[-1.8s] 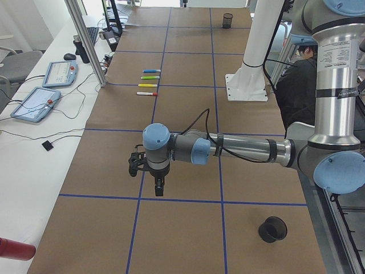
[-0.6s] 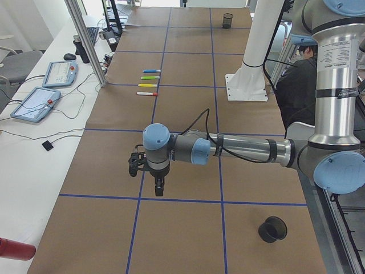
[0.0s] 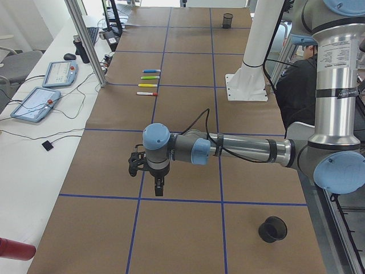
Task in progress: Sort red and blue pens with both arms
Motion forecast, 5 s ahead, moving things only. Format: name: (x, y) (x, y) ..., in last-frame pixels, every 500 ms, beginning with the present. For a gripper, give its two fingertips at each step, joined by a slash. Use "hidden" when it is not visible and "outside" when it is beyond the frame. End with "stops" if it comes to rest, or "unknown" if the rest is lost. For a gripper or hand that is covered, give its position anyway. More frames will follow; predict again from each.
robot's left gripper: (160, 193)/(161, 173) (160, 193)/(161, 174) (160, 194)/(162, 175) (161, 195)/(162, 176) (160, 195)/(161, 175) (149, 182)/(152, 163) (133, 145)/(139, 131) (127, 119)/(134, 107) (134, 100)/(140, 90) (145, 95)/(148, 86) (146, 95)/(148, 87)
robot's right gripper: (185, 10)/(186, 6) (185, 10)/(186, 6) (184, 10)/(185, 5) (184, 10)/(185, 5) (184, 9)/(185, 5) (180, 9)/(181, 5) (169, 15)/(170, 10) (164, 27)/(164, 21) (162, 36)/(163, 31) (163, 40)/(163, 35) (162, 42)/(163, 37)

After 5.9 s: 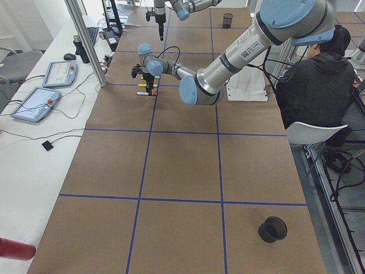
white pen with red cap: (147, 94) (147, 94) (147, 94) (147, 93) (144, 93) (137, 94) (130, 94) (126, 102) (122, 107) stops
robot's left gripper: (150, 96)/(152, 90) (151, 97)/(152, 92) (151, 96)/(153, 93) (152, 96)/(153, 93) (152, 95)/(152, 93) (145, 90)/(145, 89) (137, 96)/(137, 94) (132, 107)/(132, 105) stops
robot's right gripper: (162, 42)/(162, 37) (162, 42)/(162, 37) (162, 43)/(162, 37) (162, 43)/(162, 37) (162, 42)/(162, 37) (160, 41)/(160, 36) (152, 47)/(153, 42) (148, 60)/(150, 54) (151, 68)/(152, 62) (154, 71)/(154, 66) (156, 73)/(156, 69)

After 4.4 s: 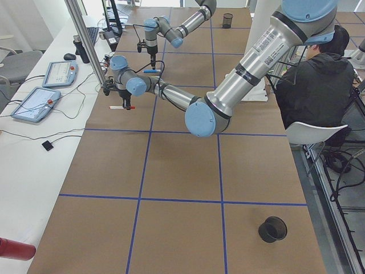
white pen with red cap: (122, 107) (123, 106) (123, 106) (123, 105) (123, 104) (123, 103) (121, 109) (118, 116) (118, 126) (128, 145) (140, 162)
blue pen: (152, 71) (152, 71) (152, 71) (152, 71) (151, 71) (151, 70) (151, 59) (151, 44) (154, 30) (164, 19) (176, 10)
robot's left gripper: (129, 110)/(129, 107) (129, 108)/(130, 106) (130, 108)/(130, 106) (130, 107)/(130, 105) (130, 107)/(130, 105) (130, 106)/(130, 104) (130, 105)/(130, 103) (125, 115)/(126, 113) (124, 127)/(125, 125) (132, 143)/(134, 141) (148, 172)/(149, 170)
robot's right gripper: (154, 71)/(154, 66) (155, 73)/(155, 68) (156, 73)/(156, 70) (156, 73)/(156, 70) (156, 73)/(156, 71) (156, 72)/(156, 71) (152, 65)/(152, 64) (153, 48)/(153, 46) (160, 29)/(159, 28) (172, 18)/(172, 17) (180, 10)/(179, 9)

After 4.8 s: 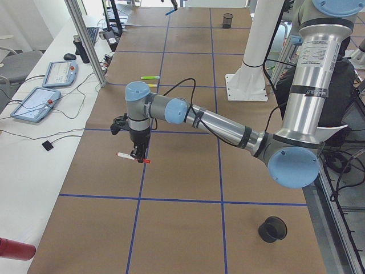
white pen with red cap: (133, 158) (151, 171) (168, 184) (167, 179) (166, 173) (166, 169) (166, 165) (166, 163) (165, 161) stops
blue pen: (171, 11) (184, 7) (198, 2) (213, 2) (222, 2) (226, 4) (228, 5) (228, 6) (229, 8) (229, 11) (228, 16)
robot's left gripper: (141, 162)/(142, 160) (161, 188)/(162, 185) (176, 188)/(178, 185) (175, 183)/(176, 180) (174, 178)/(175, 175) (174, 173)/(175, 170) (173, 170)/(175, 167) (173, 168)/(175, 165) (173, 167)/(175, 164) (174, 164)/(176, 161) (174, 163)/(176, 160)
robot's right gripper: (177, 13)/(176, 12) (188, 6)/(187, 5) (203, 2)/(203, 2) (219, 3)/(218, 2) (227, 3)/(227, 2) (231, 3)/(231, 2) (232, 6)/(231, 5) (232, 7)/(232, 7) stops

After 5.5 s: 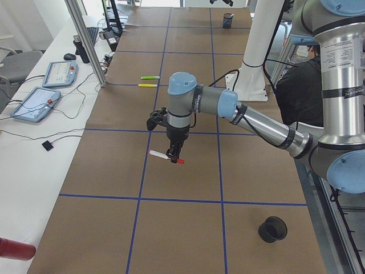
white pen with red cap: (167, 157) (169, 162) (173, 168) (198, 192) (231, 202) (267, 207) hidden hidden (274, 226) hidden hidden
robot's left gripper: (174, 162)/(175, 160) (175, 165)/(177, 162) (180, 172)/(182, 169) (204, 195)/(204, 191) (244, 208)/(242, 204) (270, 207)/(267, 204) (285, 202)/(281, 200) (288, 205)/(284, 203) (285, 206)/(281, 204) (289, 211)/(272, 203) (275, 224)/(254, 209)
robot's right gripper: (233, 10)/(233, 8) (229, 10)/(229, 8) (215, 8)/(215, 4) (199, 10)/(199, 3) (190, 14)/(191, 8) (188, 16)/(189, 10) stops

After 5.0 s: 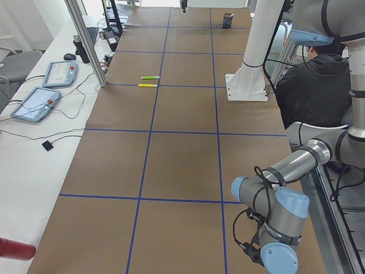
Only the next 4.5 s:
robot's left gripper: (277, 223)/(256, 209) (247, 233)/(231, 212) (202, 229)/(193, 205) (164, 210)/(162, 188) (149, 204)/(152, 183) (144, 198)/(148, 178) (146, 195)/(149, 175) (148, 196)/(151, 176) stops
robot's right gripper: (185, 16)/(187, 11) (183, 16)/(184, 12) (181, 16)/(183, 12) (179, 15)/(181, 10) (178, 12)/(180, 8) stops

